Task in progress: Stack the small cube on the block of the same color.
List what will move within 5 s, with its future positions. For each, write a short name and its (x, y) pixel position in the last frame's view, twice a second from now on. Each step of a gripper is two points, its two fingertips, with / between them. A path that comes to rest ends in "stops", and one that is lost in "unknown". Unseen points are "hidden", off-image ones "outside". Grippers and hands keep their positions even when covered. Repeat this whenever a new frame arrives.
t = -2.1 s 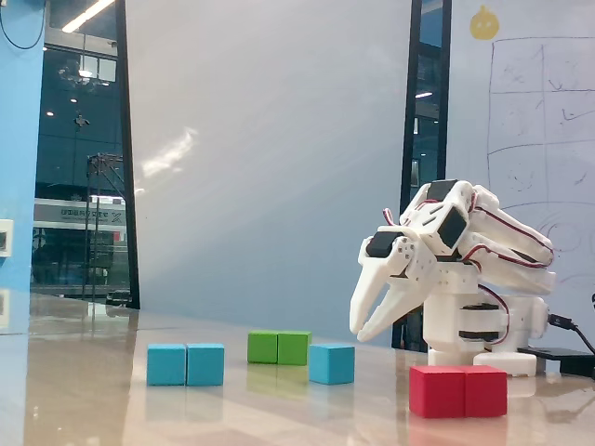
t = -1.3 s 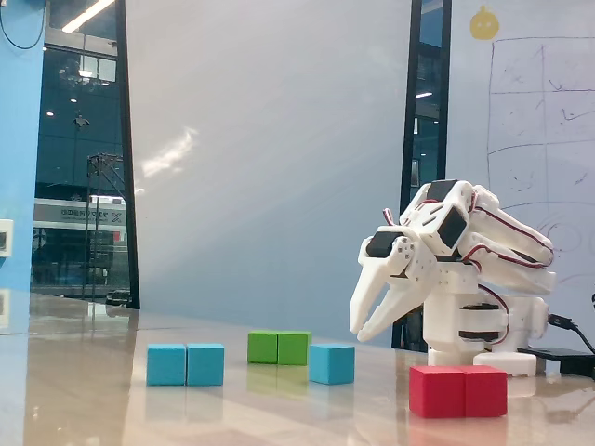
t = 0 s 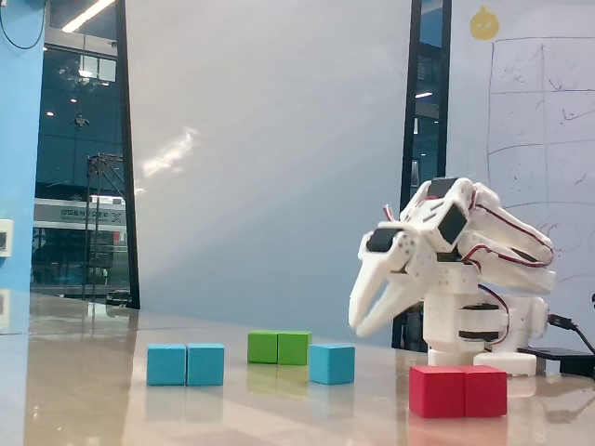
small blue cube: (332, 363) (332, 363) (332, 363) (332, 363) (332, 363) (332, 363) (335, 363) (316, 333) (264, 291) (216, 296) (203, 316)
gripper: (359, 333)/(357, 331) (336, 261)/(334, 259) (349, 310)/(347, 309) (350, 326)/(298, 320) (353, 338)/(292, 335) (345, 357)/(291, 354) (349, 370)/(321, 369) (337, 361)/(310, 358) (276, 273)/(251, 262) (216, 313)/(187, 306) (211, 317)/(182, 310)

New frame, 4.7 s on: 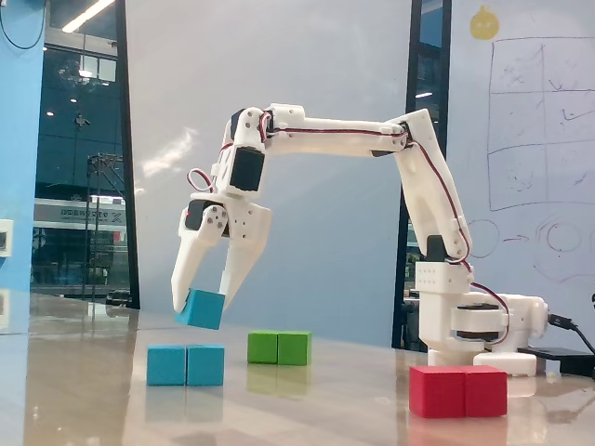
small blue cube: (200, 308) (205, 322) (206, 327) stops
gripper: (211, 317)/(182, 311) (212, 317)/(183, 311) (219, 336)/(190, 332) (218, 335)/(181, 330) (222, 327)/(139, 317) (207, 311)/(136, 298) (268, 273)/(261, 271) (335, 282)/(333, 281) (360, 324)/(359, 323) (354, 335)/(353, 333) (354, 337)/(353, 336)

